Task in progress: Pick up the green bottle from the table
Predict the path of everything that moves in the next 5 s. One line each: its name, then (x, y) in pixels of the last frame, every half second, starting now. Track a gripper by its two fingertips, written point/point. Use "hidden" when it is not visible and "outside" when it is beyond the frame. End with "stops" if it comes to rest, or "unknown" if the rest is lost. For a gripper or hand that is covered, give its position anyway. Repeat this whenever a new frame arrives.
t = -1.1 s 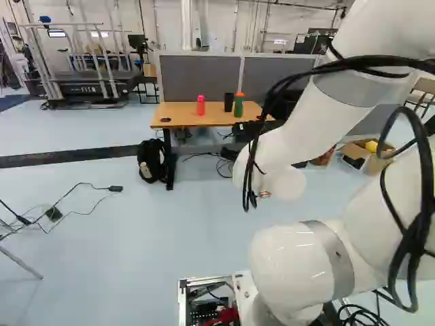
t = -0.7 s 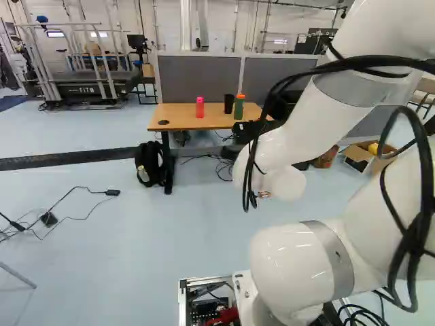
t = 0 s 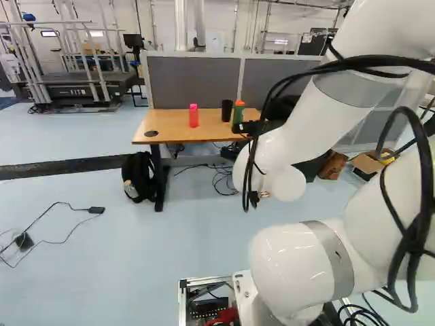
green bottle with orange cap: (239, 113) (235, 124) (231, 133) (232, 136) (232, 137) (232, 137) (232, 137) hidden hidden hidden (234, 134)
black robot gripper: (224, 149)/(260, 147) (224, 149)/(260, 147) (224, 149)/(260, 147) (222, 144)/(256, 142) (220, 142)/(252, 140) (219, 145)/(249, 143) (218, 146)/(245, 144) (218, 144)/(243, 142) (223, 143)/(240, 141) (225, 142)/(240, 140) (226, 140)/(241, 139)

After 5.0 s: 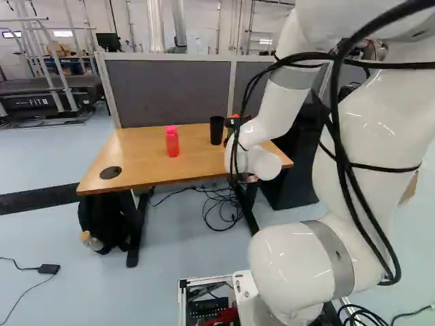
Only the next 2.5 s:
green bottle with orange cap: (234, 134) (236, 132) (237, 132) (239, 135) (241, 139) (241, 140)
black robot gripper: (226, 140)/(241, 139) (227, 139)/(244, 138) (228, 140)/(245, 138) (229, 143)/(247, 141) (231, 146)/(249, 145) (232, 147)/(250, 146)

